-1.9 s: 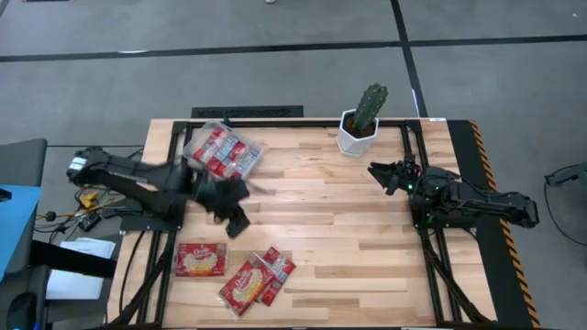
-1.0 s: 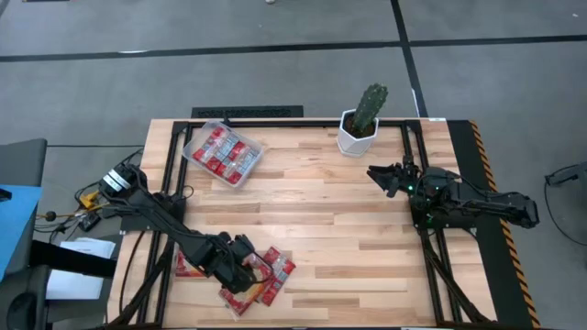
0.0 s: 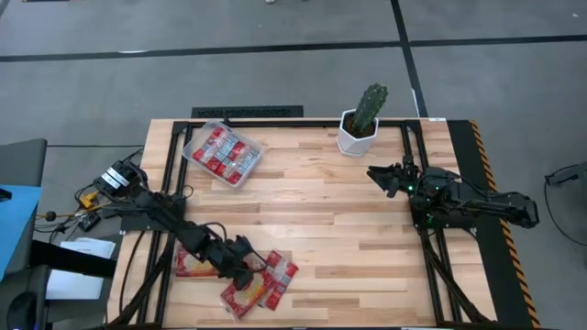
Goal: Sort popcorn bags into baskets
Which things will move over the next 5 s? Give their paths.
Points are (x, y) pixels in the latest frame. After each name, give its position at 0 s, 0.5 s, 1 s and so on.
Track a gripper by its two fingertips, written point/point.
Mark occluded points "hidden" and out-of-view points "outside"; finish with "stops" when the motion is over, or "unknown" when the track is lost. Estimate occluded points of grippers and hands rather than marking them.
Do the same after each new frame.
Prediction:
red popcorn bag: (248, 290) (247, 270) (258, 226) (243, 185) (234, 156) (234, 159) stops
robot's left gripper: (246, 269)/(247, 271) (250, 252)/(250, 252) (254, 210)/(254, 210) (241, 166)/(241, 166) (228, 136)/(228, 136) (233, 146)/(233, 146) (229, 143)/(237, 147) (229, 199)/(233, 209) (214, 232)/(218, 244) (210, 240)/(212, 252) (210, 248)/(211, 248)

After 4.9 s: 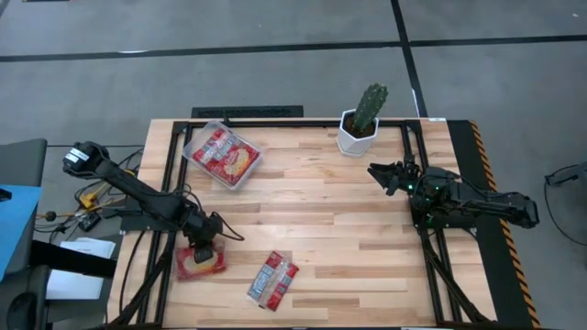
red popcorn bag: (201, 259) (224, 258) (224, 212) (224, 166) (222, 136) (217, 135) (212, 141) stops
robot's left gripper: (208, 246)/(209, 248) (229, 242)/(229, 242) (254, 204)/(254, 204) (235, 142)/(235, 142) (217, 127)/(217, 127) (212, 121)/(212, 121) (211, 127)/(211, 127) (212, 130)/(214, 130) (206, 133)/(214, 137) (233, 148)/(239, 153) (257, 211)/(263, 218)

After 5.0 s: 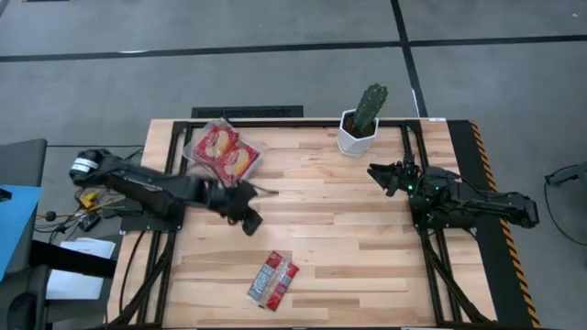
red popcorn bag: (273, 280) (273, 280) (283, 292) (282, 281) (272, 247) (262, 206) (263, 200) (264, 200) (267, 200) (275, 199) (286, 199)
robot's left gripper: (257, 211)/(263, 218) (267, 253)/(273, 260) (268, 272)/(274, 279) (278, 278)/(278, 278) (274, 236)/(274, 236) (259, 189)/(259, 189) (260, 182)/(262, 184) (264, 184)/(272, 195) (263, 191)/(269, 199) (271, 198)/(271, 198) (273, 185)/(273, 185)

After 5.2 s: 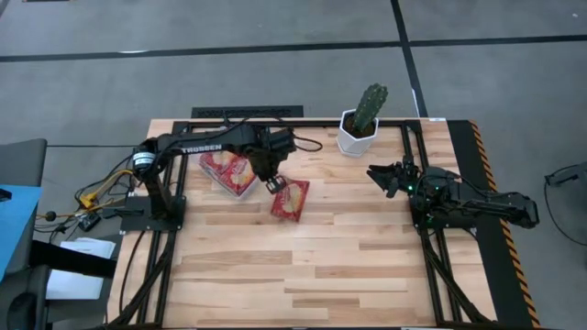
red popcorn bag: (290, 199) (290, 199) (290, 199) (289, 199) (289, 201) (292, 206) (293, 218) (283, 223) (288, 223) (287, 224) (283, 226)
robot's left gripper: (270, 177)/(270, 177) (279, 189)/(286, 194) (274, 192)/(287, 198) (275, 197)/(284, 202) (285, 198)/(293, 205) (290, 210)/(298, 217) (285, 217)/(293, 224) (277, 210)/(286, 219) (272, 204)/(283, 217) (273, 216)/(278, 223) (277, 220)/(277, 220)

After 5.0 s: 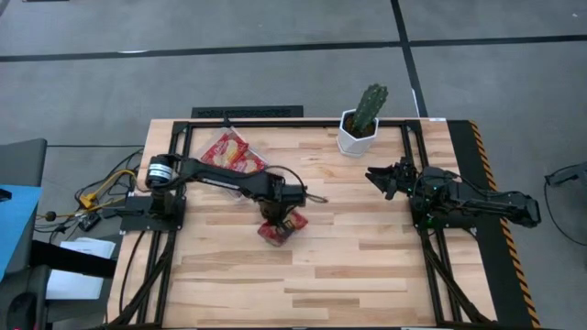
red popcorn bag: (283, 226) (256, 181) (245, 173) stops
robot's left gripper: (277, 220)/(277, 220) (248, 176)/(248, 176) (237, 163)/(237, 164) (236, 164)/(239, 169) (231, 130)/(240, 139) (227, 142)/(231, 145) (223, 154)/(224, 155) (241, 157)/(241, 157) (248, 161)/(248, 161) (249, 166)/(249, 166) (240, 181)/(240, 181)

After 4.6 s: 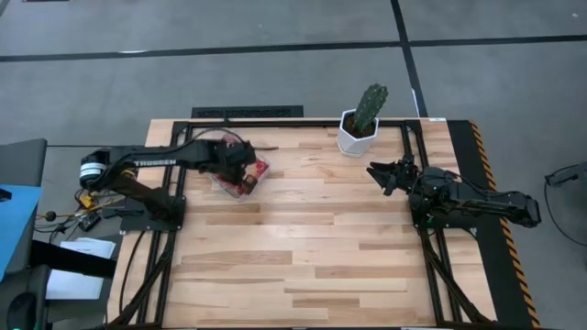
robot's left gripper: (242, 174)/(242, 174) (240, 182)/(240, 182) (243, 184)/(243, 184) (265, 162)/(265, 162) (224, 142)/(224, 142) (208, 165)/(208, 165) (225, 178)/(225, 178) (231, 187)/(231, 187) stops

